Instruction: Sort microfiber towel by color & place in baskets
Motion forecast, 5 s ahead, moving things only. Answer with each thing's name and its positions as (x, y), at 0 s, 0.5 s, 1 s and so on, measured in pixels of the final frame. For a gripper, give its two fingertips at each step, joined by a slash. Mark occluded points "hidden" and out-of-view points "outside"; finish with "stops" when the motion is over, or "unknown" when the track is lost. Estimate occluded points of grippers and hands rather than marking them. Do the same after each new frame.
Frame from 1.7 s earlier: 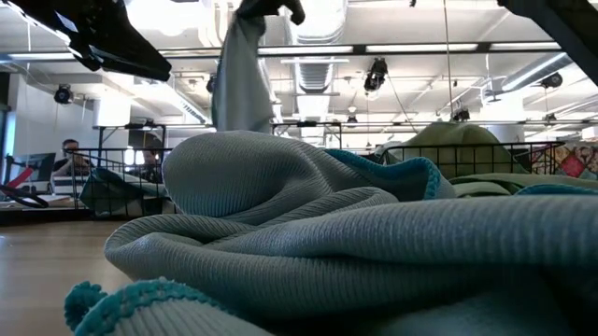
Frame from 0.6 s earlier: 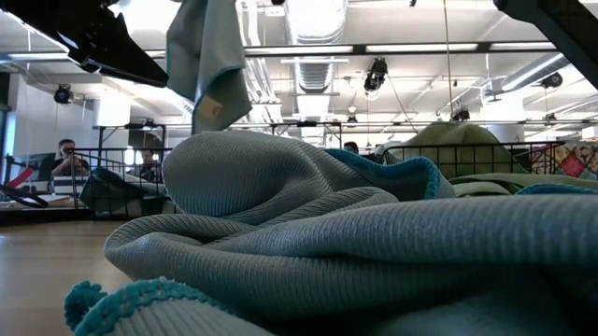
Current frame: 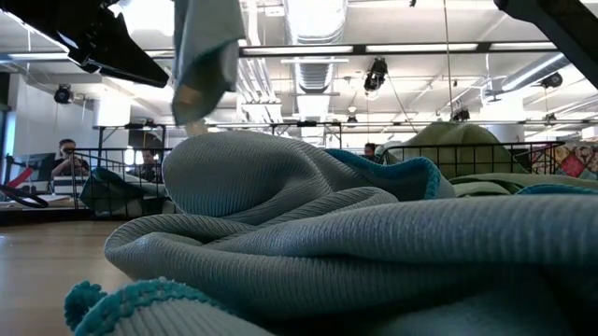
light blue towel with tag: (206, 39) (216, 50) (222, 65) (211, 89) (200, 71) (198, 65) (200, 65) (205, 65) (214, 68) (210, 117) (207, 151)
robot's right gripper: outside outside outside outside outside outside outside outside outside (226, 15)/(226, 15) (211, 63)/(211, 63)

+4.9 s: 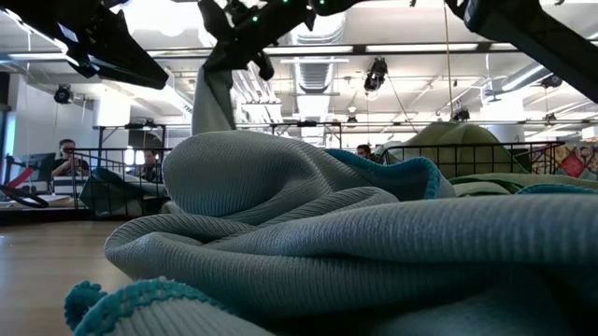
light blue towel with tag: (207, 154) (203, 141) (198, 128) (190, 117) (180, 114) (170, 112) (166, 112) (147, 116) (136, 90) (149, 50) (144, 51)
robot's left gripper: (165, 86)/(168, 79) (165, 86)/(168, 79) (166, 84)/(170, 77) (177, 52)/(183, 48) (189, 20)/(193, 14) (191, 19)/(191, 19) (189, 23)/(189, 23) (157, 30)/(157, 30) outside outside outside
robot's right gripper: (212, 58)/(212, 58) (211, 76)/(211, 76) (212, 29)/(212, 30) outside outside outside outside outside outside outside outside

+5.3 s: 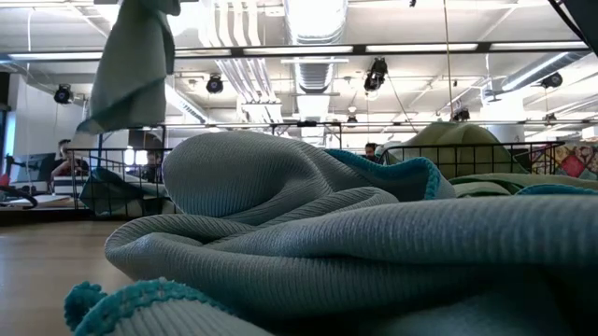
light blue towel with tag: (132, 65) (149, 138) (159, 149) (159, 154) (159, 158) (157, 158) (155, 157) (148, 166) (146, 171) stops
robot's left gripper: outside (166, 72)/(166, 72) (181, 95)/(181, 95) (188, 75)/(196, 79) (162, 105)/(175, 113) (157, 95)/(172, 107) (148, 96)/(161, 107) (144, 107)/(153, 118) (182, 116)/(194, 114) (199, 80)/(206, 59) (213, 102)/(212, 66)
robot's right gripper: outside outside outside outside outside outside outside outside outside (325, 12)/(326, 20) (347, 19)/(350, 26)

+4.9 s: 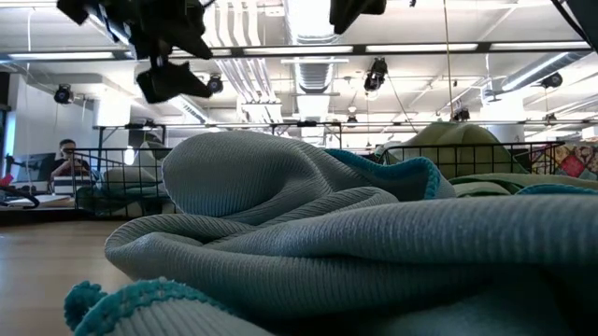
light blue towel with teal trim: (350, 248) (350, 248) (350, 248) (356, 252) (361, 255) (329, 221) (286, 178) (244, 136) (214, 127) (186, 128) (159, 129)
robot's left gripper: (210, 94)/(212, 61) (216, 157)/(215, 119) (238, 189)/(227, 119) (263, 266)/(268, 223) (256, 244)/(258, 233) (278, 181)/(278, 181) (289, 79)/(290, 79) (243, 41)/(244, 41) (208, 32)/(209, 32) (180, 43)/(181, 43) (151, 47)/(152, 47)
robot's right gripper: (346, 23)/(348, 30) outside outside outside outside outside outside outside outside outside outside

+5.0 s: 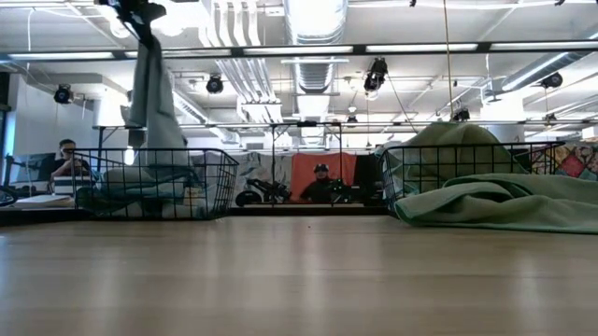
light blue towel with teal trim: (159, 129) (171, 136) (163, 142) (160, 142) (156, 158) (154, 168) stops
robot's left gripper: (151, 47)/(152, 47) (172, 56)/(174, 56) (160, 77)/(168, 76) (131, 69)/(140, 68) (116, 72)/(125, 75) (149, 39)/(153, 20) (155, 8)/outside outside outside outside outside
robot's right gripper: outside outside outside outside outside outside outside outside (500, 51)/(499, 57) (538, 110)/(538, 114) (549, 142)/(549, 144)

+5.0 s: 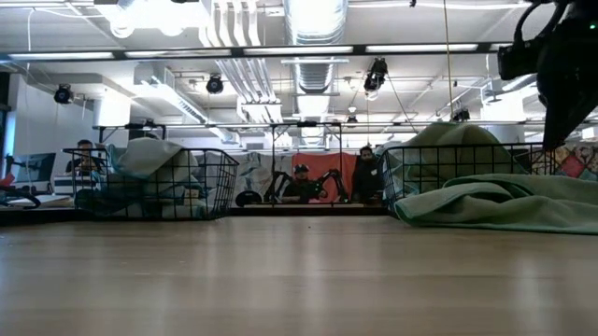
green microfiber towel: (509, 203) (509, 203) (509, 203) (509, 203) (509, 203) (509, 203) (506, 203) (503, 202) stops
robot's right gripper: (549, 142)/(549, 144) (574, 171)/(572, 170) (583, 198)/(579, 192) (589, 226)/(581, 215) (587, 233)/(581, 223) (578, 229)/(577, 227) (563, 225)/(563, 225) (540, 214)/(538, 209) (498, 194)/(497, 189) (496, 171)/(495, 164) (502, 183)/(501, 177)

